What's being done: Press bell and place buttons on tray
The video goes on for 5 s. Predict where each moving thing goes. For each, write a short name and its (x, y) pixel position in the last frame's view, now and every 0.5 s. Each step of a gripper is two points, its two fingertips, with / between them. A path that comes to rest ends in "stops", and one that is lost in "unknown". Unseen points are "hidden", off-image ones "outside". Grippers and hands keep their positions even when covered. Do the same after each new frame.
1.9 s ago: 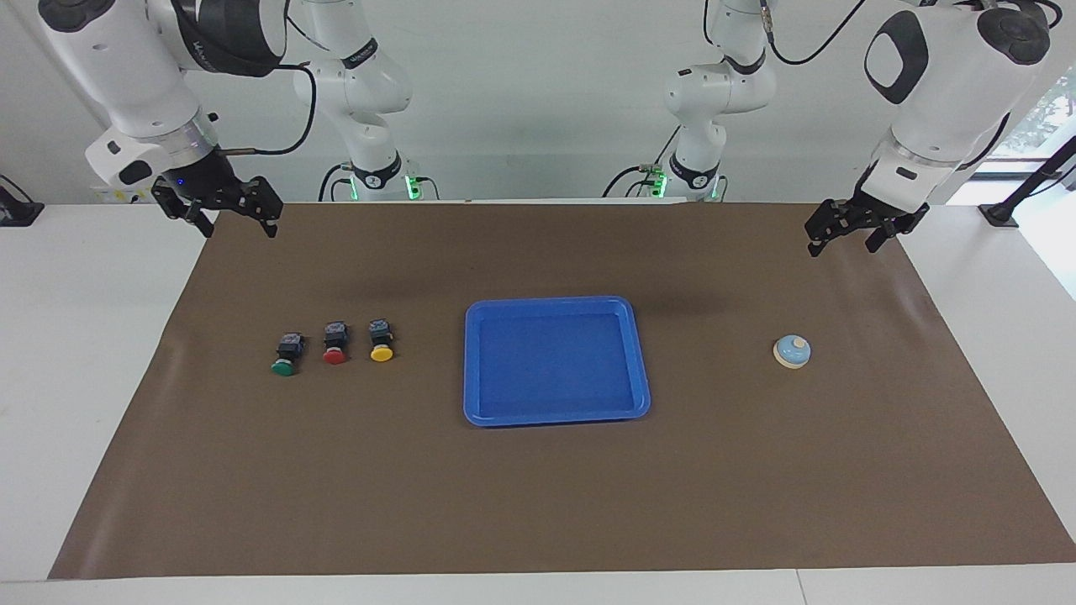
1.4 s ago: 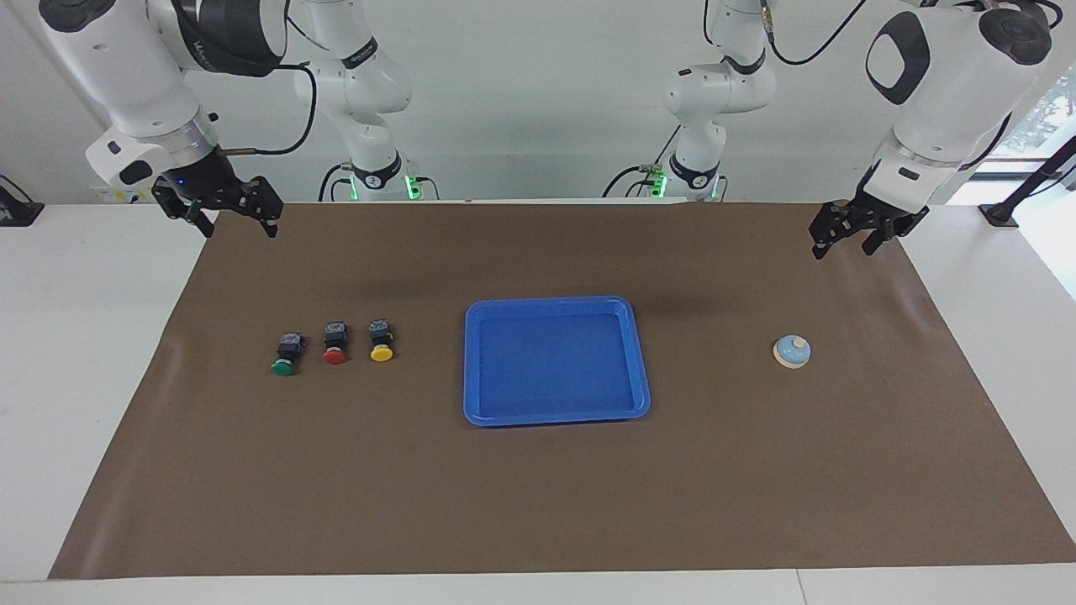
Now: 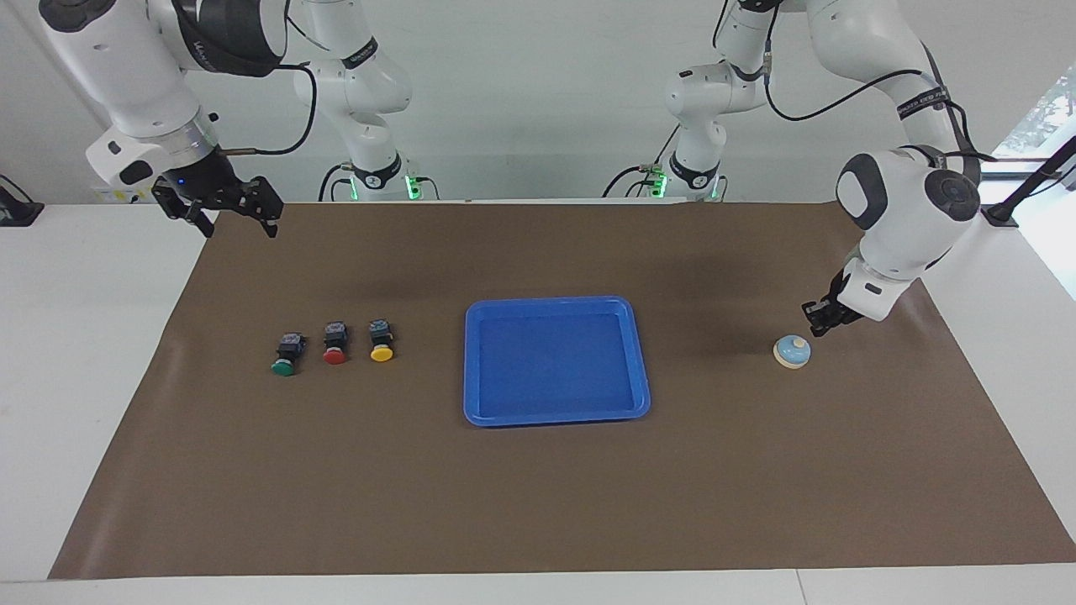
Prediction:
robot's left gripper: (826, 330)/(826, 330) (814, 336)/(814, 336) (810, 339)/(810, 339) (814, 335)/(815, 335) (829, 305)/(846, 302) (813, 263)/(865, 257) (807, 253)/(859, 247) stops
robot's right gripper: (211, 232)/(270, 232) (211, 232)/(270, 232) (211, 232)/(270, 232) (211, 232)/(270, 232) (211, 231)/(270, 232) (183, 232)/(242, 235) (170, 277)/(226, 278) (223, 354)/(274, 353) (246, 357)/(294, 354) (261, 353)/(307, 348) (278, 353)/(298, 351)

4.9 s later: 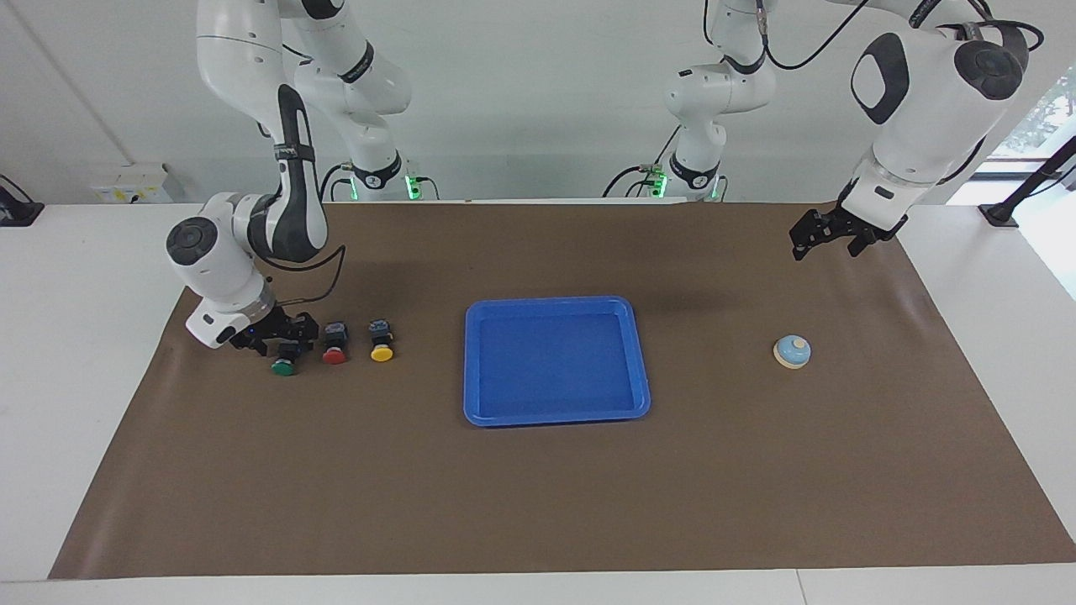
green push button: (288, 355) (297, 358) (407, 342) (500, 341) stops
red push button: (335, 343) (335, 343) (335, 343) (335, 343) (335, 343) (335, 343) (335, 343) (335, 343) (337, 343) (336, 343) (431, 331)
robot's right gripper: (274, 353)/(301, 350) (290, 355)/(312, 352) (431, 330)/(452, 328) (498, 337)/(518, 337) (483, 342)/(513, 344) (373, 342)/(423, 337) (316, 345)/(362, 339) (311, 341)/(356, 337) (325, 340)/(350, 338) (325, 343)/(345, 341) (417, 327)/(438, 326)

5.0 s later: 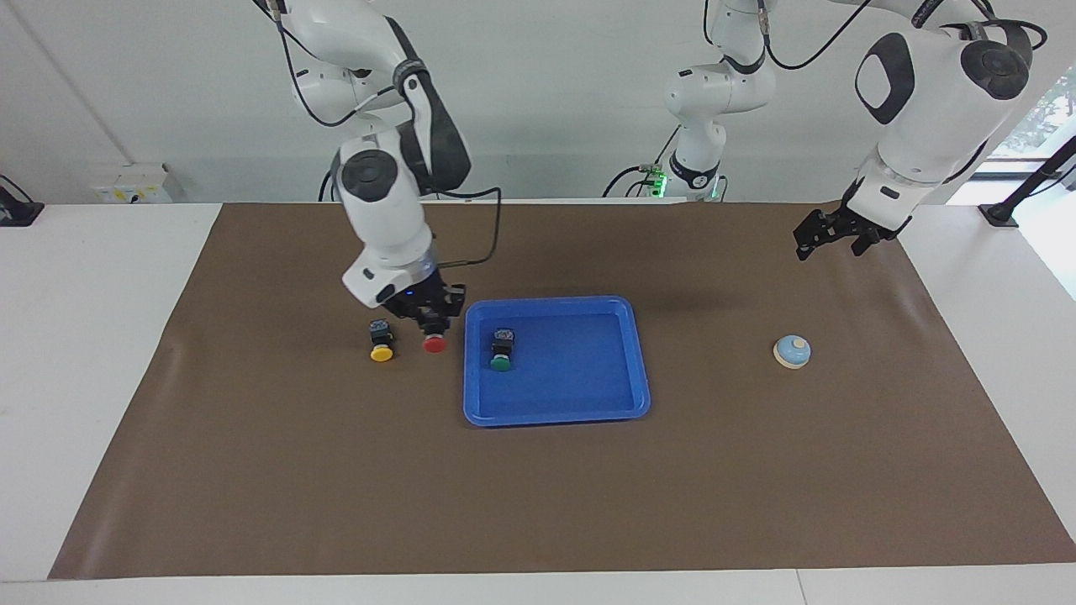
red push button: (432, 331) (540, 329) (537, 350) stops
yellow push button: (380, 341) (380, 341) (380, 341) (380, 341) (380, 341) (380, 341) (380, 341) (384, 343) (463, 328) (535, 338) (561, 344)
robot's right gripper: (419, 327)/(441, 326) (533, 329)/(553, 330) (523, 346)/(547, 349) (469, 334)/(517, 339) (367, 346)/(416, 344) (352, 345)/(398, 336) (361, 344)/(397, 337) (376, 344)/(396, 342) (477, 326)/(498, 325) (549, 339)/(570, 339) (555, 347)/(574, 347)

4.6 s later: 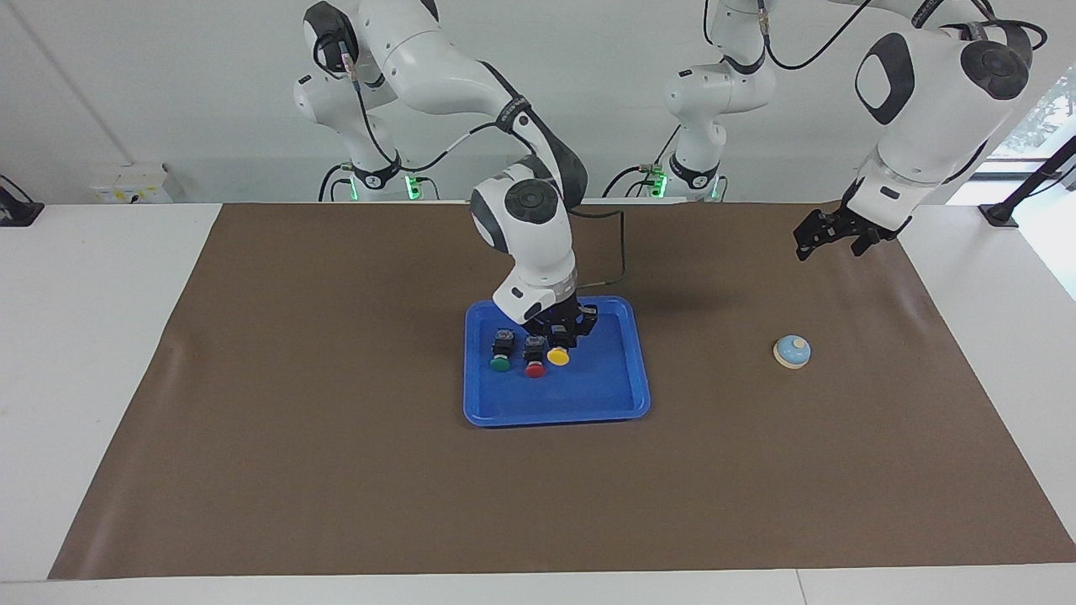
robot's right gripper: (554, 345)/(574, 344) (554, 348)/(573, 348) (553, 336)/(584, 335) (513, 324)/(562, 323) (357, 278)/(414, 272) (263, 232)/(321, 227) (244, 224)/(302, 222) stops

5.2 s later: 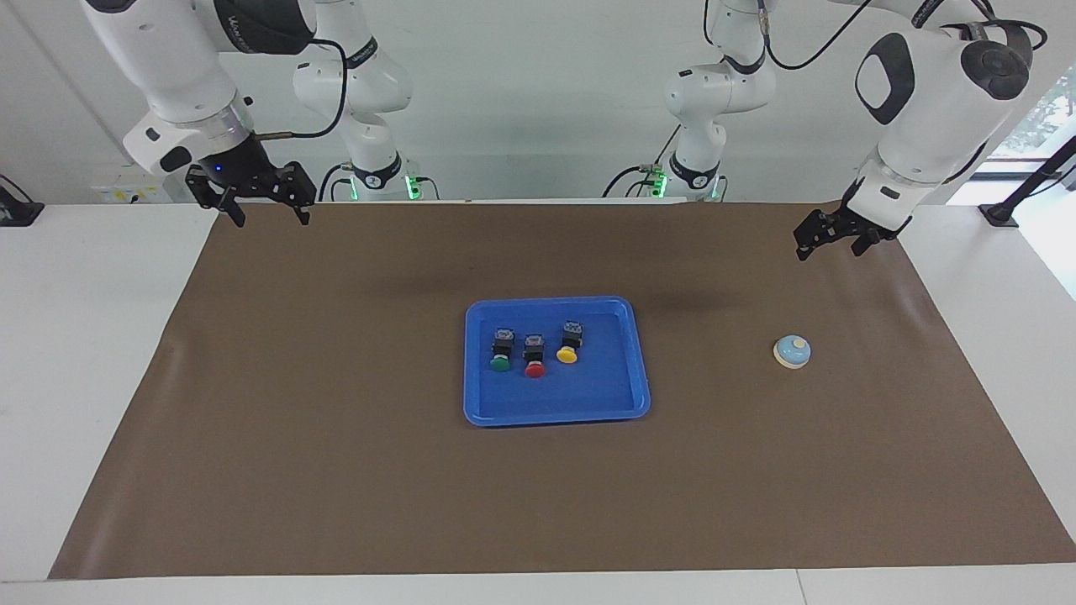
robot's left gripper: (809, 251)/(863, 246) (809, 251)/(862, 246) (817, 251)/(857, 243) (822, 290)/(822, 290) (812, 337)/(812, 337) (812, 341)/(813, 341) (806, 342)/(807, 341) (823, 314)/(831, 313) (812, 264)/(864, 258) (810, 255)/(864, 250) (804, 255)/(858, 251)

